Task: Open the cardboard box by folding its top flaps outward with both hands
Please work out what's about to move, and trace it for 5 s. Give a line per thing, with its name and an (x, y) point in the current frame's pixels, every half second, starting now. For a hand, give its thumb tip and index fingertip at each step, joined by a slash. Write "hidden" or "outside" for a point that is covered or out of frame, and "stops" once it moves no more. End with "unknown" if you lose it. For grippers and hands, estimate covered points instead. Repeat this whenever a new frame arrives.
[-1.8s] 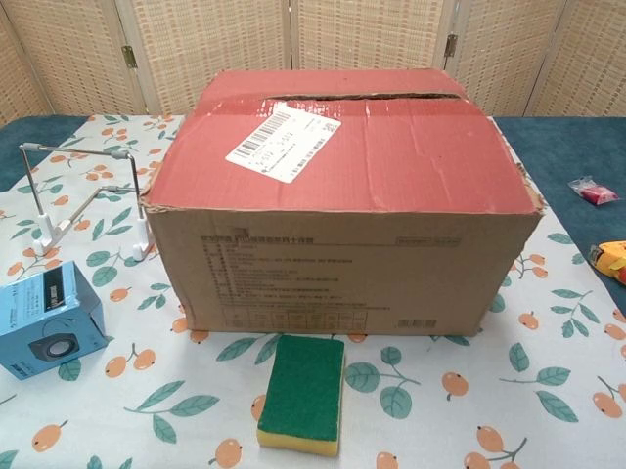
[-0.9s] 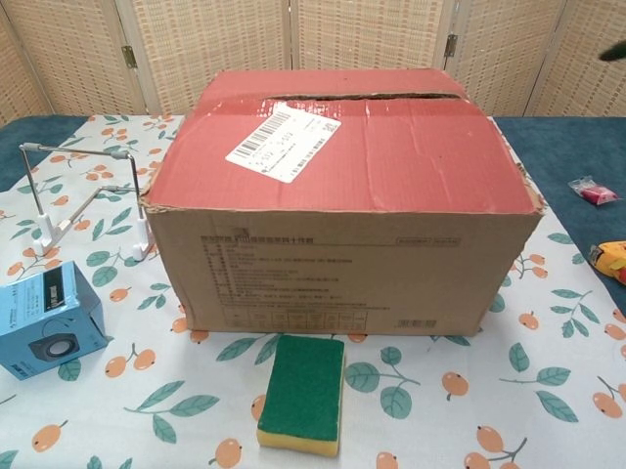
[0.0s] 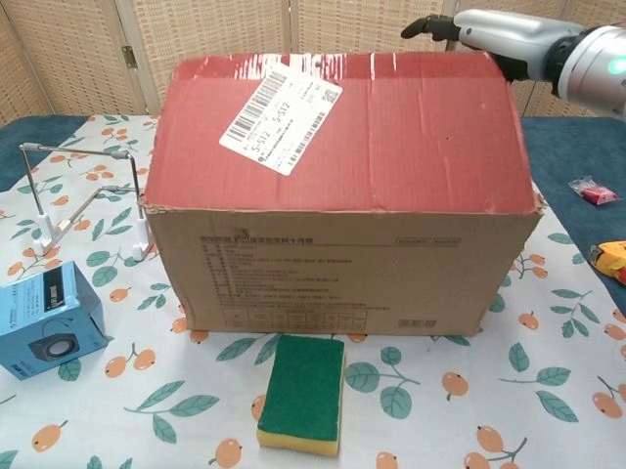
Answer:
cardboard box with red flaps: (340, 195) (338, 186) (337, 183) (338, 193) (338, 200) (338, 200) (338, 200) (338, 200) (338, 190) (338, 172) (336, 173)
right robot hand: (442, 88)/(403, 34) (414, 38)/(388, 10) outside outside (436, 21)/(421, 0) (485, 7)/(454, 3) (509, 1)/(475, 11) (496, 16)/(459, 33) (480, 15)/(440, 25) (469, 0)/(430, 0) outside

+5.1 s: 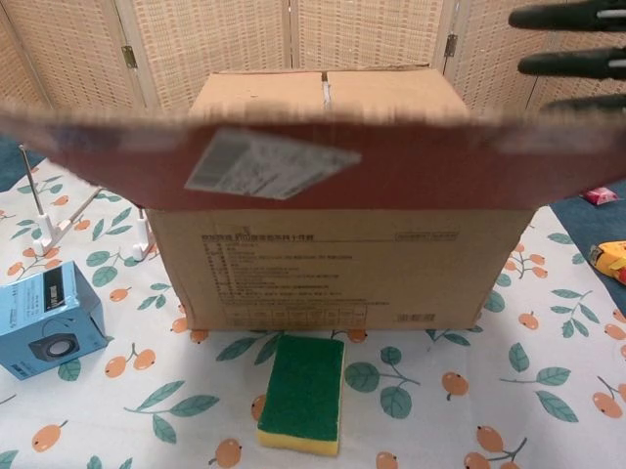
cardboard box with red flaps: (335, 191) (336, 248) (336, 248) (336, 248) (336, 248) (336, 248) (336, 248) (338, 248) (353, 249) (363, 245) (375, 234)
right robot hand: (553, 0)/(511, 18) (548, 0)/(516, 3) (474, 0)/(511, 19) (350, 38)/(407, 65) (301, 80)/(361, 98) (292, 117)/(344, 122) (282, 128)/(325, 123) (288, 135)/(326, 124) (316, 113)/(352, 103) (378, 36)/(416, 44) outside

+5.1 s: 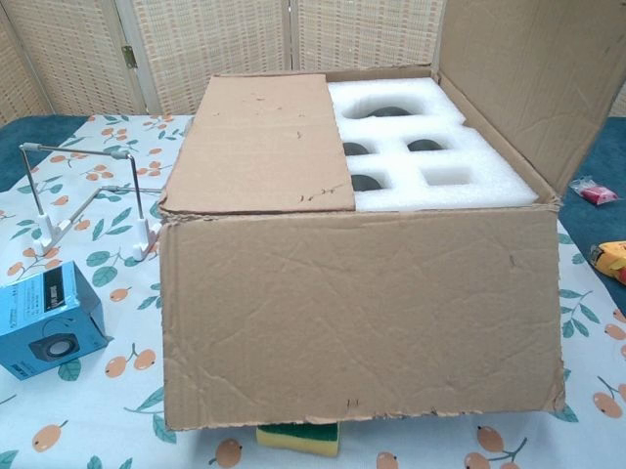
cardboard box with red flaps: (378, 232) (370, 251) (366, 253) stops
left robot hand: outside outside outside (14, 91)/(76, 80) (175, 69)/(213, 82) (284, 85)/(304, 102) (333, 85)/(335, 111) (356, 91)/(350, 119) (342, 107)/(329, 132) (348, 103)/(334, 129) (357, 103)/(341, 129)

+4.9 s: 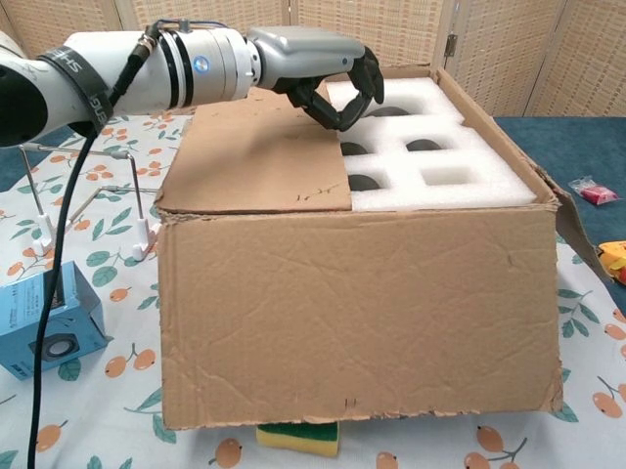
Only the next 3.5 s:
cardboard box with red flaps: (363, 252) (363, 252) (363, 252) (363, 246) (363, 246) (360, 245) (350, 242) (341, 248)
left robot hand: (358, 103)/(342, 129) (352, 106)/(337, 131) (333, 87)/(318, 114) (318, 22)/(309, 54) outside outside outside outside

